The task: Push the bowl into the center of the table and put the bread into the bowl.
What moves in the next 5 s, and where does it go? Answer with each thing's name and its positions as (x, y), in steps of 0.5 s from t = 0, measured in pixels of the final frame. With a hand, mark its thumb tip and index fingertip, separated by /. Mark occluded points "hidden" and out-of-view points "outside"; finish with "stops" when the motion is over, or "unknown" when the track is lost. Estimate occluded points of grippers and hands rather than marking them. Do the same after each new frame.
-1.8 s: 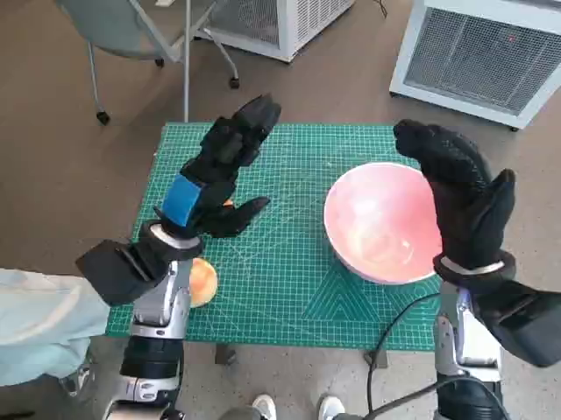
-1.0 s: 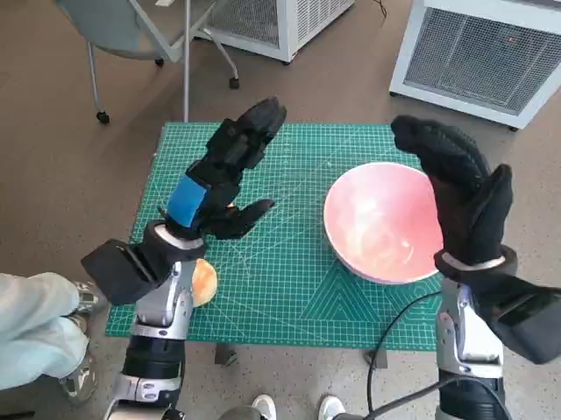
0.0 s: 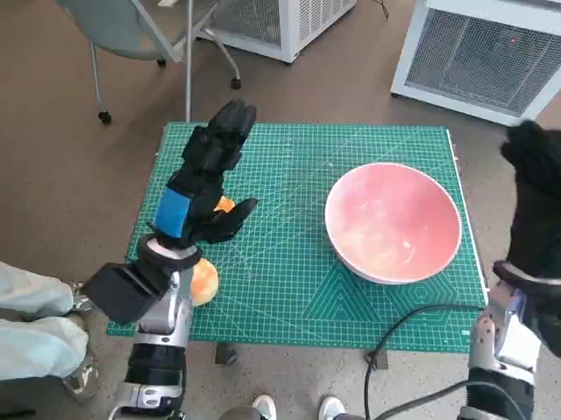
pink bowl: (392, 223) (392, 223) (390, 222) (377, 218) (359, 215) (333, 216) (318, 219) stops
left robot hand: (256, 201)/(253, 109) (257, 201)/(253, 112) (257, 202)/(252, 114) (250, 205)/(245, 117) (242, 211)/(235, 124) (237, 213)/(228, 126) (234, 215)/(224, 128) (232, 214)/(220, 129) (229, 210)/(217, 127) (225, 204)/(216, 123) (219, 199)/(214, 117)
right robot hand: (559, 140)/(526, 123) (559, 173)/(521, 145) (549, 196)/(507, 163) (500, 185)/(462, 166) (474, 179)/(437, 165) (444, 170)/(407, 160) (422, 165)/(387, 159) (429, 156)/(393, 149) (464, 137)/(421, 118) (486, 142)/(420, 109) (485, 171)/(391, 132)

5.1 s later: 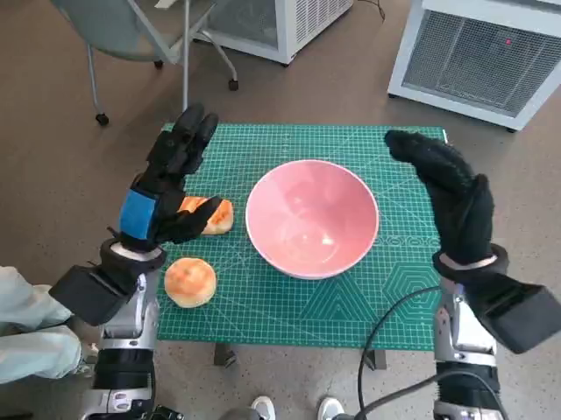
long ridged bread: (203, 213) (203, 213) (203, 213) (203, 213) (203, 213) (203, 213) (203, 213) (205, 202) (206, 187) (218, 172) (279, 197)
left robot hand: (219, 199)/(216, 116) (220, 207)/(217, 121) (186, 215)/(188, 131) (173, 221)/(188, 158) (182, 224)/(201, 170) (194, 226)/(213, 179) (206, 229)/(226, 187) (209, 220)/(230, 180) (210, 208)/(232, 168) (218, 195)/(247, 148) (274, 218)/(316, 177)
right robot hand: (483, 176)/(387, 136) (477, 182)/(382, 139) (479, 189)/(381, 141) (468, 191)/(376, 144) (466, 191)/(375, 146) (466, 192)/(375, 147) (466, 193)/(374, 148) (469, 195)/(375, 149) (472, 198)/(376, 150) stops

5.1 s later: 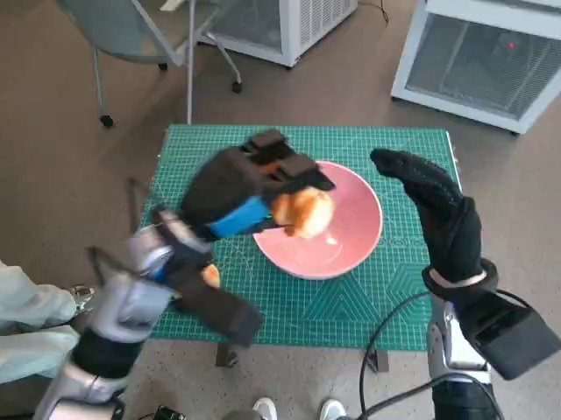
long ridged bread: (294, 204) (311, 222) (320, 228) (323, 231) (318, 232) (311, 238) (306, 242) stops
round bread bun: (192, 282) (192, 282) (192, 282) (192, 282) (192, 282) (192, 282) (192, 282) (192, 282) (192, 282) (191, 282) (189, 270)
left robot hand: (288, 224)/(332, 186) (302, 241)/(345, 209) (290, 248)/(344, 197) (265, 256)/(323, 183) (223, 272)/(275, 186) (184, 297)/(235, 212) (156, 316)/(205, 234) (173, 315)/(218, 238) (184, 314)/(227, 247) (187, 310)/(223, 259) (187, 295)/(217, 255)
right robot hand: (469, 199)/(373, 154) (470, 199)/(373, 155) (470, 202)/(374, 156) (469, 204)/(373, 157) (464, 203)/(369, 157) (459, 200)/(364, 157) (454, 197)/(360, 157) stops

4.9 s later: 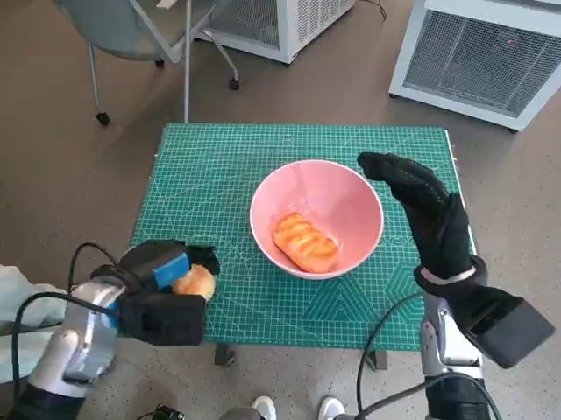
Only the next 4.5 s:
round bread bun: (190, 282) (186, 224) (198, 176) (275, 166) (313, 190) (320, 196) (323, 201) (328, 207) stops
left robot hand: (188, 306)/(217, 268) (187, 251)/(213, 206) (200, 204)/(226, 154) (269, 194)/(306, 146) (306, 214)/(345, 174) (311, 222)/(352, 173) (306, 226)/(344, 154) (292, 214)/(321, 115) (289, 189)/(294, 78) (290, 178)/(288, 75)
right robot hand: (456, 194)/(360, 157) (456, 194)/(360, 158) (456, 193)/(361, 158) (458, 192)/(362, 157) (469, 198)/(371, 157) (483, 201)/(383, 157) (495, 198)/(392, 153) (509, 184)/(400, 137) (519, 167)/(402, 120) (516, 157)/(400, 112)

